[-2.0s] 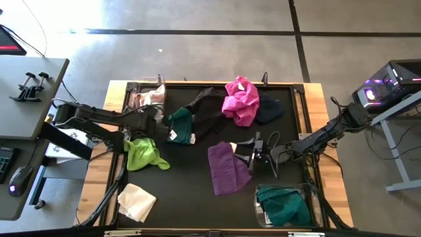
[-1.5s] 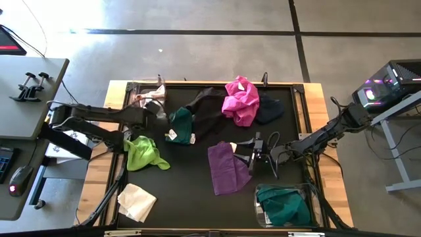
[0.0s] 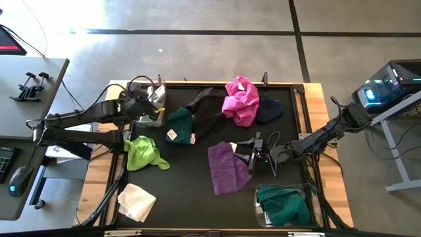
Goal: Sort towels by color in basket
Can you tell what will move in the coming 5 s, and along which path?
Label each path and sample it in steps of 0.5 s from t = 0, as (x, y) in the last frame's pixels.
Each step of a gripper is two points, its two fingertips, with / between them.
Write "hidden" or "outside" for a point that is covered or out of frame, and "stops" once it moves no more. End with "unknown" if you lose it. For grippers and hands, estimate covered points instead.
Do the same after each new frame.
left gripper: (155, 96)/(160, 108) (168, 105)/(171, 117) (183, 120)/(183, 131) (197, 135)/(195, 145) (210, 141)/(208, 153) (208, 145)/(205, 156) (205, 148)/(203, 159) (200, 143)/(198, 154) (186, 119)/(186, 131) (180, 118)/(182, 129) (184, 119)/(185, 130)
right gripper: (237, 143)/(234, 154) (237, 142)/(234, 153) (237, 142)/(234, 153) (237, 141)/(234, 152) (237, 141)/(234, 152) (236, 143)/(233, 154) (236, 144)/(233, 155) (236, 145)/(233, 156) (237, 145)/(235, 156) (246, 131)/(242, 141) (261, 113)/(255, 122)

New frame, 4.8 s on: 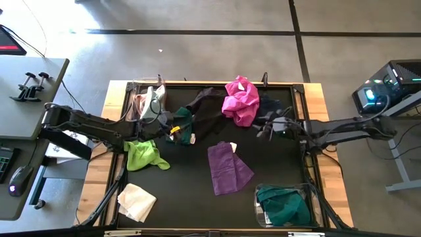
navy towel: (268, 109) (268, 109) (265, 114) (261, 118) (257, 132) (262, 180) (287, 197) (285, 198) (284, 198) (283, 196) (283, 193)
clear plastic basket: (285, 205) (285, 205) (285, 205) (285, 205) (285, 205) (285, 205) (285, 205) (284, 205) (284, 203) (283, 200) (282, 196)
teal towel: (284, 206) (284, 206) (284, 206) (284, 206) (284, 206) (284, 206) (284, 206) (283, 206) (282, 204) (281, 201) (280, 198)
right gripper: (258, 117)/(252, 126) (266, 108)/(259, 117) (265, 115)/(260, 122) (264, 123)/(261, 127) (265, 137)/(264, 140) (274, 178)/(274, 181) (290, 196)/(289, 199) (278, 195)/(277, 200) (274, 192)/(273, 198) (275, 189)/(273, 196) (275, 186)/(274, 195)

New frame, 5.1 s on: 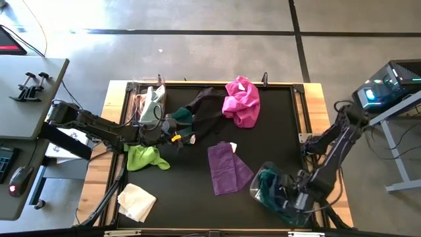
navy towel: (283, 193) (284, 194) (285, 197) (284, 199) (283, 200) (282, 203) (283, 208) (283, 209) (284, 209) (286, 209) (287, 209)
clear plastic basket: (282, 196) (282, 197) (283, 200) (282, 202) (280, 203) (280, 206) (281, 210) (282, 212) stops
teal towel: (280, 197) (281, 199) (282, 201) (281, 203) (280, 204) (279, 207) (280, 211) (280, 212) (281, 213) stops
right gripper: (276, 186)/(274, 194) (268, 178)/(263, 186) (262, 176)/(257, 183) (263, 180)/(258, 187) (264, 181)/(259, 188) (261, 179)/(257, 185) (266, 186)/(262, 190) (261, 189)/(257, 193) (254, 187)/(250, 192) (247, 177)/(243, 185) (225, 162)/(222, 171)

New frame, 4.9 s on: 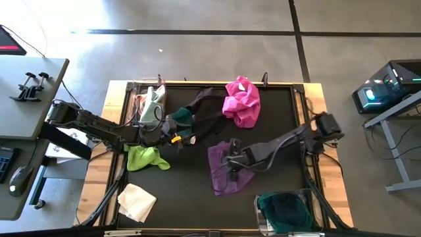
purple towel: (228, 169) (225, 170) (245, 171) (273, 188) (282, 208) (284, 213) stops
left gripper: (186, 125)/(186, 136) (186, 126)/(186, 137) (186, 126)/(186, 137) (186, 126)/(186, 137) (186, 126)/(186, 137) (186, 126)/(186, 137) (186, 125)/(186, 136) (185, 131)/(184, 143) (184, 139)/(180, 150) (182, 147)/(177, 158) (163, 150)/(154, 159)
right gripper: (226, 162)/(224, 172) (219, 161)/(219, 165) (244, 162)/(243, 165) (279, 178)/(278, 182) (283, 198)/(282, 202) (275, 198)/(274, 205) (267, 166)/(265, 174) (250, 158)/(248, 167) (229, 157)/(229, 166) (209, 156)/(209, 165) (206, 156)/(206, 165)

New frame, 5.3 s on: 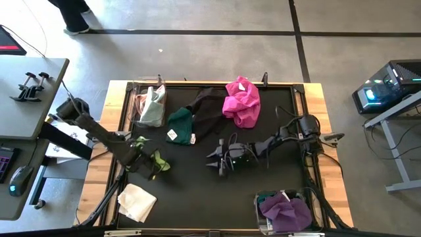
lime green towel: (145, 155) (148, 153) (170, 121) (147, 88) (150, 95) (152, 97) stops
left gripper: (149, 151)/(137, 158) (145, 155)/(141, 157) (160, 128)/(159, 131) (143, 93)/(145, 95) (147, 95)/(150, 98) (147, 91)/(151, 94) (149, 99)/(153, 102) (148, 97)/(152, 100) (152, 101)/(155, 106) (159, 139)/(156, 143) (153, 178)/(143, 182)

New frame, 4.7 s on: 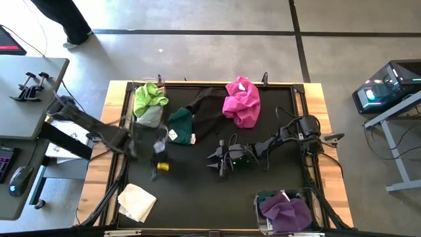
cream towel: (136, 202) (136, 202) (134, 207) (128, 208) (136, 161) (143, 115) (149, 99) stops
left gripper: (162, 163)/(155, 166) (146, 189)/(136, 194) (139, 200)/(133, 199) (135, 201)/(132, 201) (140, 159)/(139, 160) (145, 117)/(146, 120) (148, 99)/(151, 103) (144, 95)/(152, 100) (141, 92)/(151, 98) stops

